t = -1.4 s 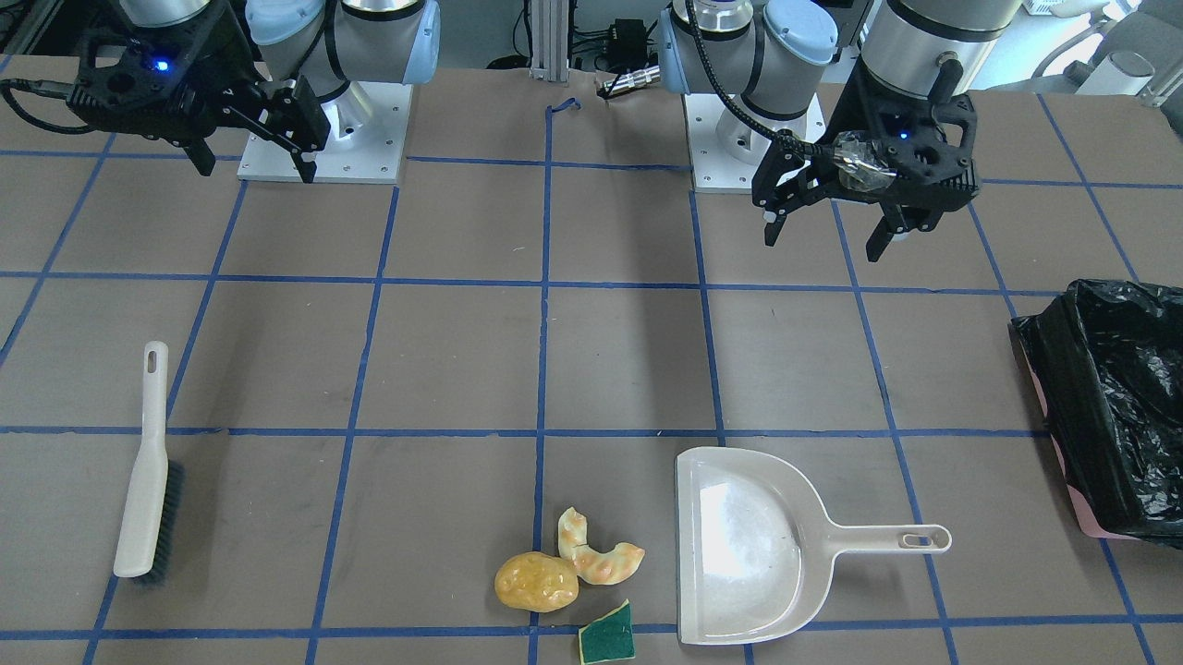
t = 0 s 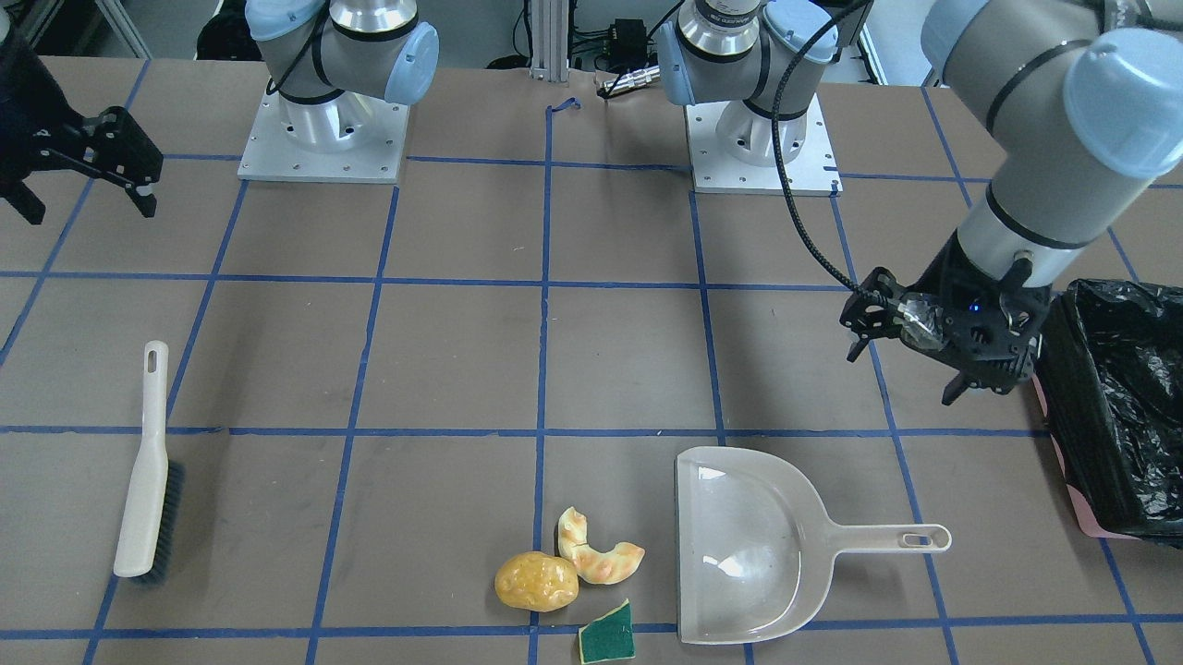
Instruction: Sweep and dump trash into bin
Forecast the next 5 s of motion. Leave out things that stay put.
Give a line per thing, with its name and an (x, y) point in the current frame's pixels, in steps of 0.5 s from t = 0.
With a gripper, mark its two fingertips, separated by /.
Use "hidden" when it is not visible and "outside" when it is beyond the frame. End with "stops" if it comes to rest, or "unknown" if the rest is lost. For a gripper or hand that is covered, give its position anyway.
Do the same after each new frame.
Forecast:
white hand brush: (146, 480) (146, 480) (146, 480) (146, 480) (146, 480) (146, 480) (144, 480) (143, 480) (160, 499) (259, 509) (369, 515)
robot's left gripper: (935, 396)/(849, 358) (934, 491)/(874, 425) (913, 546)/(879, 477) (901, 564)/(876, 496) (899, 558)/(875, 488) (890, 558)/(869, 492) (878, 545)/(867, 509) (874, 539)/(866, 513) stops
robot's right gripper: (154, 215)/(50, 220) (132, 313)/(35, 325) (161, 378)/(76, 391) (182, 404)/(104, 417) (192, 400)/(120, 407) (188, 394)/(128, 399) (188, 389)/(144, 391) (175, 390)/(154, 391) (185, 407)/(164, 407) (297, 416)/(275, 417) (397, 423)/(376, 422)

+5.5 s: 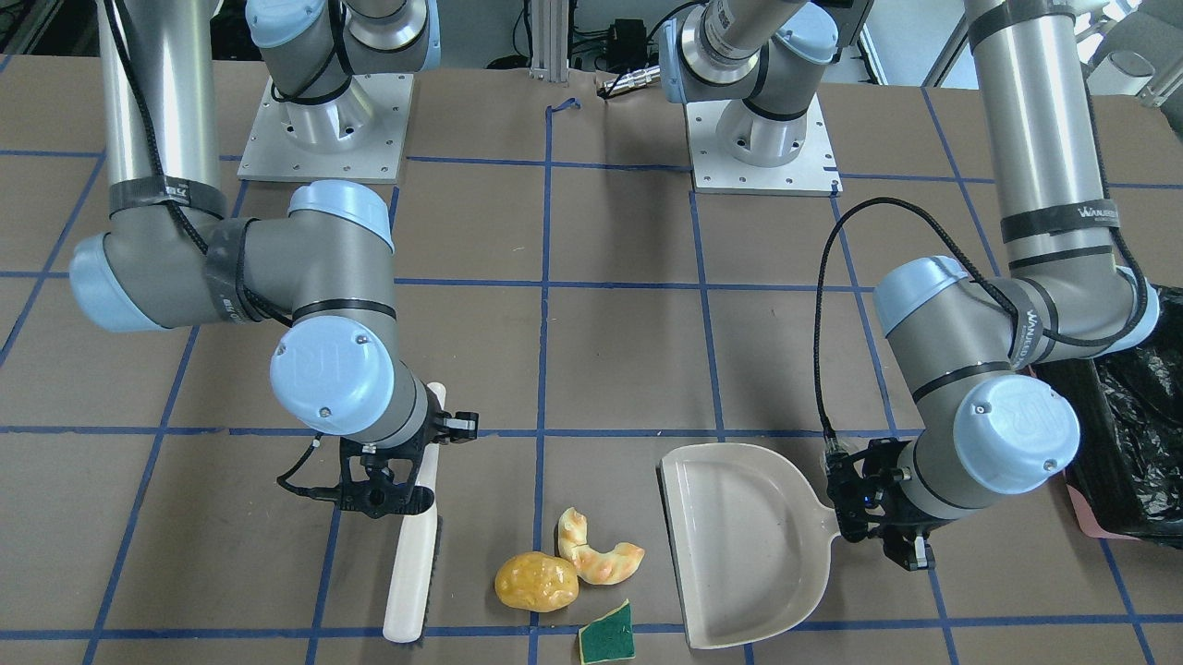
white hand brush: (416, 528) (450, 526) (485, 524) (540, 517) (612, 507) (658, 503) (654, 510) (649, 516) (620, 557) (587, 602) (554, 648)
yellow potato: (536, 582) (544, 583) (551, 585) (579, 597) (626, 618) (656, 632) stops
curved croissant: (597, 552) (599, 552) (602, 551) (623, 555) (662, 562) (695, 568) (716, 569) (737, 571) (739, 576) (738, 582) (738, 588)
robot's right gripper: (445, 435)/(425, 434) (478, 440)/(458, 438) (505, 437)/(485, 435) (567, 428)/(548, 425) (637, 421)/(619, 418) (705, 404)/(686, 400) (734, 375)/(715, 371) (686, 398)/(665, 395) (603, 466)/(581, 467) (573, 526)/(551, 528) (559, 556)/(537, 558)

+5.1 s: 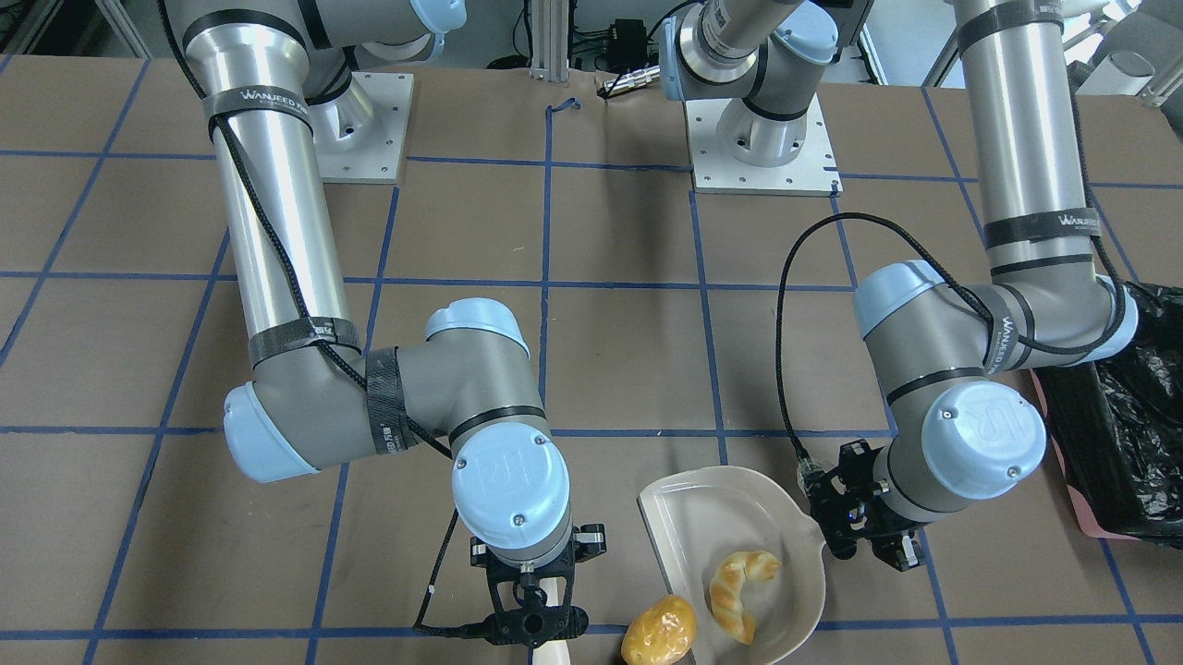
white hand brush: (549, 654) hidden hidden hidden (621, 663) (661, 641) (678, 585) (678, 544) (677, 502) (648, 477) (585, 470)
yellow potato: (658, 632) (658, 632) (658, 632) (658, 632) (670, 628) (712, 612) (737, 626) (746, 620) (755, 614) (760, 612) (766, 614)
curved croissant: (737, 589) (737, 589) (737, 589) (737, 589) (737, 589) (761, 578) (760, 571) (750, 563) (740, 555) stops
green and yellow sponge: hidden hidden hidden hidden hidden (689, 661) hidden hidden (677, 582) stops
robot's right gripper: (558, 558)/(536, 560) (557, 572)/(535, 574) (564, 599)/(542, 601) (580, 602)/(559, 604) (611, 580)/(591, 583) (652, 532)/(632, 534) (668, 478)/(649, 479) (680, 426)/(661, 425) (688, 392)/(669, 390) (679, 372)/(660, 369) (619, 359)/(599, 354)

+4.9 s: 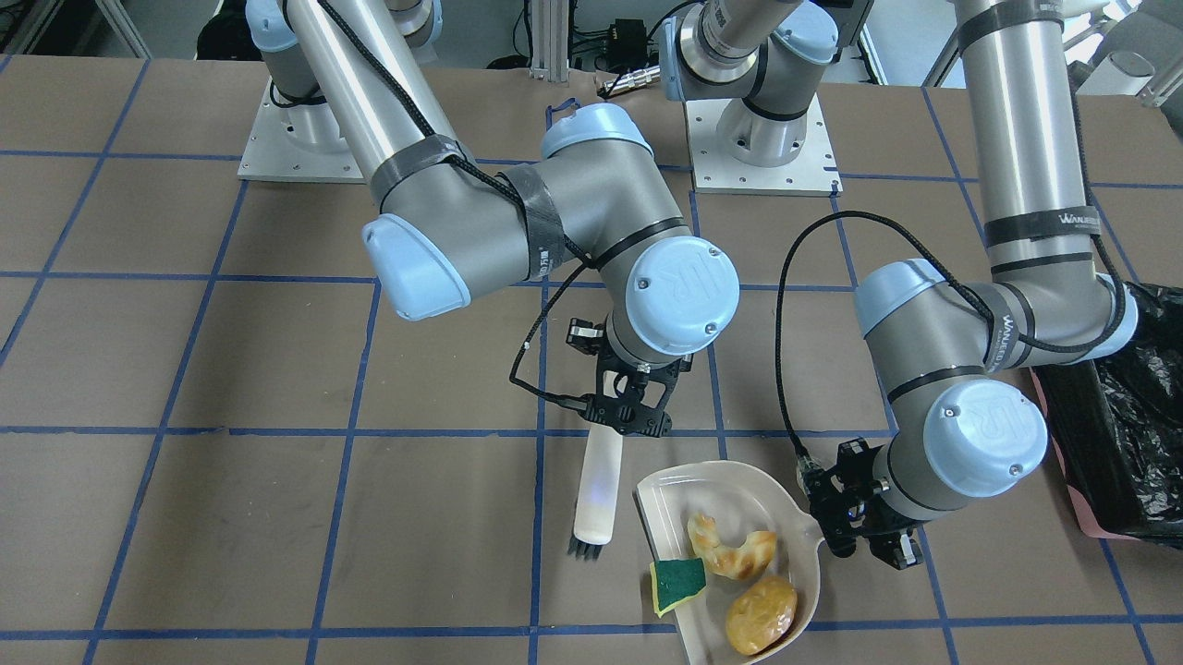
white hand brush: (601, 469) (487, 477) (374, 484) (268, 491) (183, 494) (128, 494) (129, 485) (130, 477) (132, 473) (135, 480) (138, 487)
white dustpan: (741, 558) (774, 560) (807, 562) (870, 548) (1019, 491) (1116, 453) hidden hidden hidden hidden hidden
yellow potato: (760, 613) (802, 615) (845, 617) (917, 599) (1075, 521) (1179, 469) hidden hidden hidden hidden hidden
curved croissant: (730, 550) (763, 555) (795, 559) (859, 543) (1014, 472) (1116, 425) hidden hidden hidden hidden (1107, 392)
green and yellow sponge: (677, 584) (715, 593) (753, 601) (831, 591) (1019, 529) (1142, 488) hidden hidden hidden hidden (1126, 412)
robot's left gripper: (856, 532)/(844, 506) (871, 533)/(858, 507) (887, 533)/(873, 507) (975, 518)/(957, 493) (1119, 457)/(1096, 432) outside outside outside outside outside outside
robot's right gripper: (629, 359)/(609, 354) (545, 367)/(524, 363) (423, 373)/(400, 370) (313, 374)/(288, 372) (222, 411)/(199, 409) (204, 385)/(183, 383) (180, 378)/(159, 377) (173, 381)/(153, 379) (177, 385)/(157, 384) (182, 393)/(162, 393) (183, 396)/(163, 395)

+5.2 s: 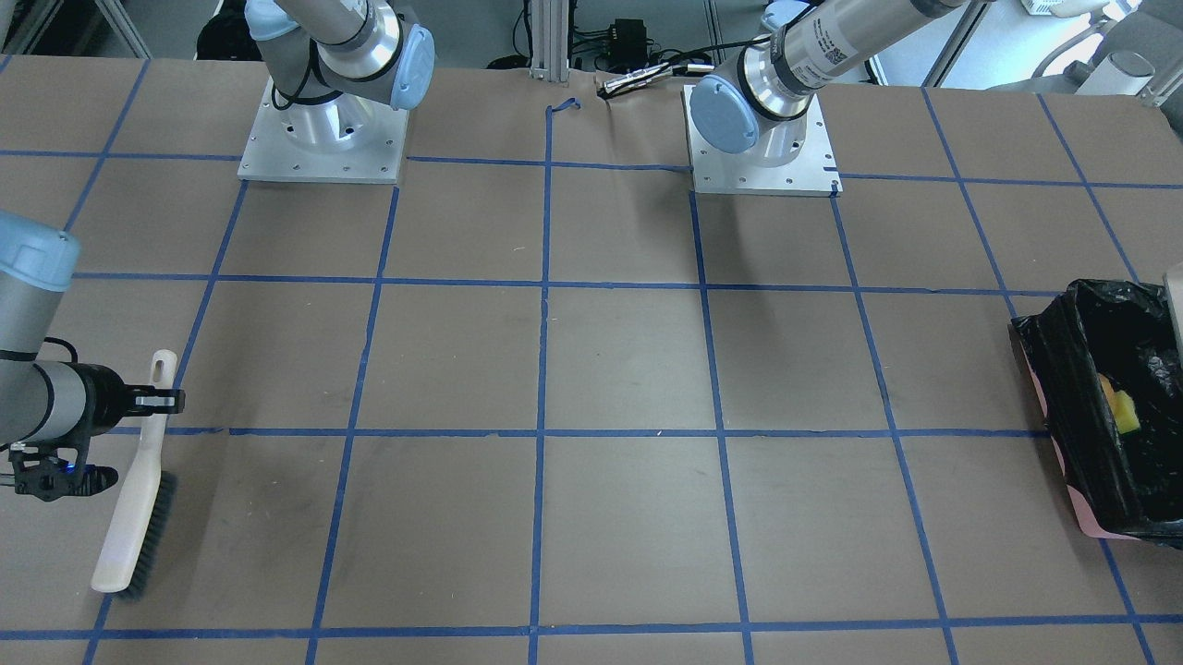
white dustpan: hidden hidden hidden hidden hidden hidden (958, 521) (858, 535) (784, 542) (769, 532) (754, 522)
robot's left gripper: outside outside outside outside outside outside (1122, 519)/(1108, 488) (947, 535)/(936, 506) (899, 541)/(892, 513) (879, 550)/(876, 522) (868, 543)/(865, 516)
robot's right gripper: (181, 400)/(160, 400) (192, 408)/(124, 406) (153, 394)/(66, 391) (160, 341)/(61, 327) (257, 290)/(152, 281) (274, 265)/(168, 259) (286, 256)/(182, 254) (299, 254)/(198, 254) stops

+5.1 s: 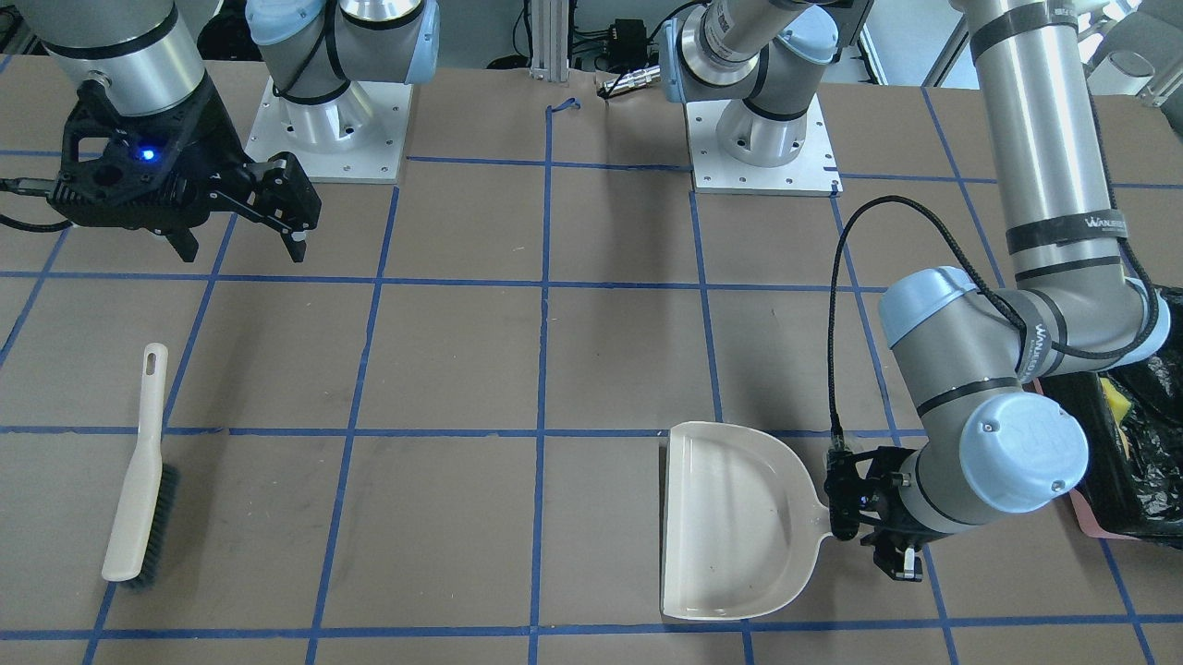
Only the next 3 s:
robot's left gripper: (866, 543)/(863, 514) (873, 552)/(867, 502) (919, 510)/(893, 443) (889, 416)/(831, 353) (886, 286)/(813, 241) (863, 246)/(789, 220) (859, 240)/(780, 225)

